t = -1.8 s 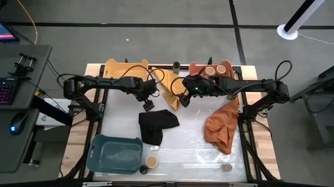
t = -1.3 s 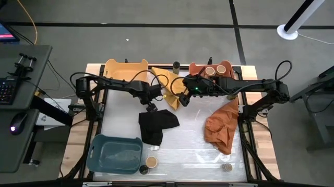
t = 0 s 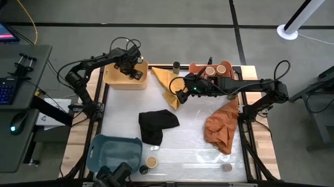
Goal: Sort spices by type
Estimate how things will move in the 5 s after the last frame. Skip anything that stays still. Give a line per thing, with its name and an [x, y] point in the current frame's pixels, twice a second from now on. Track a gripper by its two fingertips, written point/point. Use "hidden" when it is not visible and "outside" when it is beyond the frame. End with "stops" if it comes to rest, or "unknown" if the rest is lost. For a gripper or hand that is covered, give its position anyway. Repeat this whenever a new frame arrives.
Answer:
robot's left gripper: [129, 75]/[133, 77] [129, 77]/[135, 78] [130, 77]/[136, 78] [131, 78]/[137, 79] [131, 78]/[137, 79] [129, 77]/[135, 78] [127, 84]/[133, 84] [132, 83]/[138, 83] stops

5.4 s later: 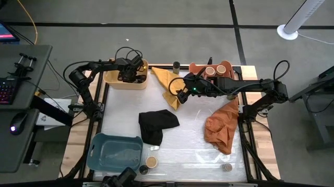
robot's left gripper: [132, 83]/[139, 84] [134, 77]/[142, 78] [132, 72]/[141, 74] [132, 66]/[140, 69] [150, 79]/[154, 87] [157, 91]/[160, 100] [158, 93]/[160, 102] [158, 100]/[158, 100] [158, 100]/[158, 100] [158, 101]/[158, 101] [157, 103]/[157, 103]
robot's right gripper: [176, 91]/[185, 84] [176, 91]/[185, 84] [176, 91]/[185, 84] [176, 89]/[184, 82] [181, 111]/[187, 102] [215, 144]/[216, 141] [230, 168]/[230, 168] [231, 172]/[231, 172] [229, 169]/[229, 169] [201, 150]/[201, 150] [182, 116]/[182, 116]

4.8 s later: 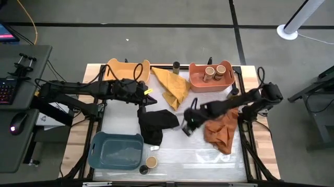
robot's left gripper: [157, 102]/[157, 102] [159, 102]/[159, 102] [172, 100]/[172, 106] [181, 103]/[182, 114] [180, 106]/[180, 116] [176, 107]/[177, 111] [140, 66]/[143, 69] [125, 74]/[128, 74] [124, 78]/[128, 78] [124, 74]/[132, 74] [130, 60]/[137, 60]
robot's right gripper: [188, 128]/[188, 128] [177, 110]/[177, 110] [194, 99]/[194, 99] [201, 96]/[201, 96] [200, 98]/[200, 98] [200, 98]/[200, 98] [200, 96]/[200, 96] [200, 94]/[200, 94] [200, 94]/[200, 94] [199, 93]/[199, 93] [205, 75]/[205, 75]

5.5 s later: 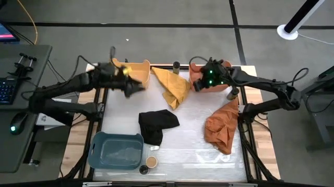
brown spice jar with tan lid: [151, 162] [151, 162] [151, 162] [151, 162] hidden hidden hidden hidden hidden hidden [189, 111]
robot's left gripper: [142, 84]/[145, 89] [152, 121]/[150, 131] [159, 126]/[154, 138] [154, 148]/[154, 149] [158, 166]/[158, 166] [152, 162]/[152, 162] [153, 161]/[153, 161] [166, 150]/[166, 150] [190, 125]/[190, 125] [181, 105]/[181, 105] [153, 119]/[153, 119]
robot's right gripper: [192, 85]/[193, 85] [188, 105]/[189, 104] [190, 121]/[191, 120] [196, 136]/[196, 135] [197, 139]/[197, 138] [197, 139]/[198, 137] [198, 139]/[198, 137] [198, 139]/[198, 138] [199, 131]/[199, 129] [198, 118]/[198, 116] [184, 112]/[189, 104]

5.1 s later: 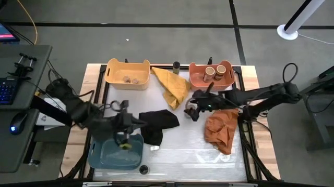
brown spice jar with tan lid: [189, 111] [189, 111] [191, 110] [190, 110] [193, 104] [208, 84] [217, 78] stops
robot's left gripper: [148, 123]/[148, 123] [144, 130]/[144, 130] [148, 117]/[148, 117] [154, 100]/[154, 100] [151, 82]/[151, 82] [156, 68]/[156, 68] [157, 83]/[157, 83] stops
robot's right gripper: [184, 110]/[190, 102] [185, 112]/[192, 104] [189, 113]/[194, 103] [186, 116]/[190, 107] [187, 114]/[191, 108] [197, 73]/[205, 67] [213, 73]/[222, 69] [212, 76]/[220, 75] [213, 76]/[222, 75] [213, 77]/[222, 77] [212, 67]/[221, 65]

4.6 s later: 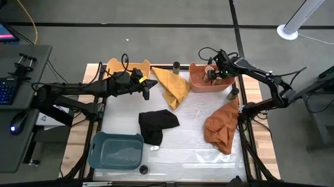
robot's left gripper: [158, 81]/[158, 81] [158, 81]/[158, 81] [158, 83]/[158, 83] [158, 83]/[158, 83] [158, 84]/[158, 84] [159, 86]/[159, 86] [159, 93]/[159, 93] [157, 96]/[157, 97] [163, 108]/[162, 114] [170, 117]/[170, 128] [181, 125]/[181, 137]
robot's right gripper: [213, 76]/[222, 75] [207, 64]/[217, 63] [176, 64]/[184, 62] [170, 63]/[178, 60] [172, 66]/[180, 62] [172, 68]/[178, 66] [172, 68]/[177, 64] [169, 90]/[172, 84] [170, 111]/[173, 104] [175, 126]/[176, 118] [174, 133]/[174, 124]

